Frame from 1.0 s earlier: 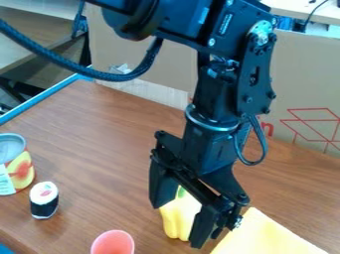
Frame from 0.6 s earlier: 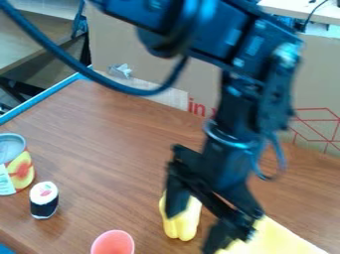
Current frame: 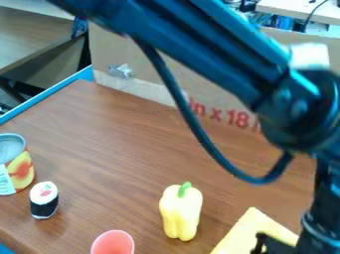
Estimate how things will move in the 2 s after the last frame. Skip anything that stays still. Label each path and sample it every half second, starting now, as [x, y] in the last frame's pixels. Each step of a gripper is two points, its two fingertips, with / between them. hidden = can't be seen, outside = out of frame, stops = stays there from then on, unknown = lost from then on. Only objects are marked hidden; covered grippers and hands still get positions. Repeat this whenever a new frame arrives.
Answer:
yellow cloth: [264, 245] [281, 241] [299, 238] [299, 216] [277, 205]
black robot gripper: outside outside [296, 252]/[338, 252] [294, 239]/[333, 252] [266, 215]/[313, 239]

